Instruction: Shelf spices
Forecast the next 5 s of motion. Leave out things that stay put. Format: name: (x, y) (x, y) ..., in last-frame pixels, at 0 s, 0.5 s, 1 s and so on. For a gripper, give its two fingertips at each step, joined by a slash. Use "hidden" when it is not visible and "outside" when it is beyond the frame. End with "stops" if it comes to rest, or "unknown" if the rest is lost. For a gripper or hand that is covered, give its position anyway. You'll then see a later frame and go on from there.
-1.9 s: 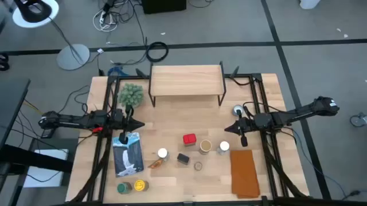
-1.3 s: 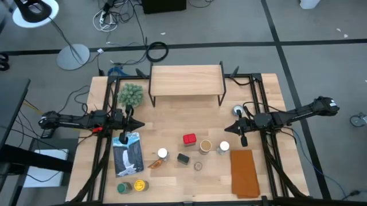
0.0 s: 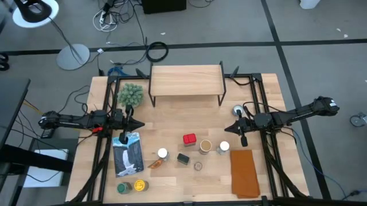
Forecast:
robot's left gripper: (145, 125)/(145, 125) (145, 125)/(145, 125) (145, 125)/(145, 125) (145, 125)/(145, 125) (145, 125)/(145, 125) (145, 125)/(145, 125) (145, 125)/(145, 125) (145, 125)/(145, 125) (145, 125)/(145, 125) (144, 122)/(144, 123) (140, 117)/(140, 117)

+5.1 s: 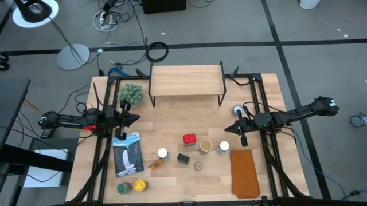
red-lidded spice container: (190, 140) (190, 140) (190, 140) (190, 140) (190, 140) (190, 140) (190, 140) (190, 140) (190, 139) (189, 135) (188, 123)
robot's left gripper: (140, 117)/(140, 117) (140, 120)/(140, 120) (146, 120)/(146, 123) (152, 121)/(152, 126) (161, 125)/(161, 130) (170, 125)/(171, 136) (183, 130)/(183, 142) (188, 133)/(189, 145) (189, 133)/(189, 142) (187, 131)/(188, 140) (186, 116)/(186, 125)

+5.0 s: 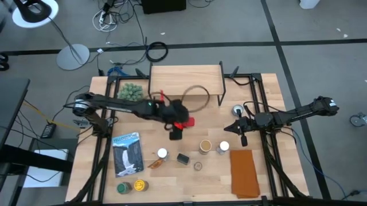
red-lidded spice container: (188, 123) (169, 95) (163, 80) (164, 79) (164, 78) (165, 79) stops
robot's left gripper: (186, 116)/(186, 125) (167, 89)/(168, 98) (161, 74)/(164, 82) (162, 73)/(164, 80) (162, 73)/(165, 80) (165, 74)/(167, 81) (165, 74)/(167, 82) (162, 72)/(166, 82) (155, 79)/(159, 90) (159, 90)/(162, 102) (163, 88)/(167, 100)

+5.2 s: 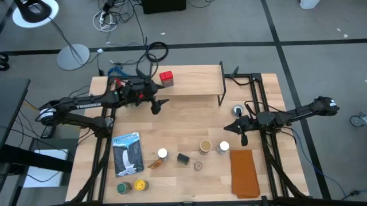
robot's left gripper: (165, 87)/(170, 99) (162, 82)/(168, 94) (161, 81)/(167, 92) (162, 80)/(169, 92) (162, 82)/(169, 93) (159, 91)/(164, 103) (161, 104)/(164, 117) (173, 107)/(174, 120) (179, 130)/(176, 143) (184, 148)/(179, 160) (185, 152)/(180, 164)

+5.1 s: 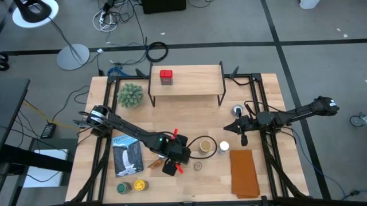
black spice tin: (183, 159) (183, 158) (182, 149) (177, 121) (168, 90) (166, 85) stops
robot's left gripper: (185, 152)/(181, 164) (185, 154)/(183, 160) (186, 147)/(184, 152) (175, 112)/(175, 118) (165, 84)/(166, 90) (163, 80)/(164, 85) (164, 80)/(164, 85) (166, 82)/(167, 87) (167, 80)/(168, 86) stops

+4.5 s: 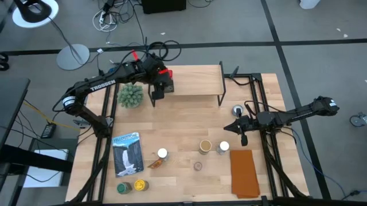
robot's left gripper: (166, 78)/(167, 86) (167, 78)/(167, 86) (167, 83)/(167, 91) (150, 101)/(151, 109) (143, 115)/(143, 123) (144, 122)/(144, 129) stops
robot's right gripper: (224, 129)/(223, 128) (224, 128)/(223, 128) (224, 128)/(223, 128) (224, 129)/(223, 128) (224, 129)/(223, 128) (224, 129)/(223, 128) (223, 127)/(223, 127) (222, 127)/(222, 127) (215, 130)/(215, 130) (209, 139)/(209, 137) (204, 143)/(208, 134)

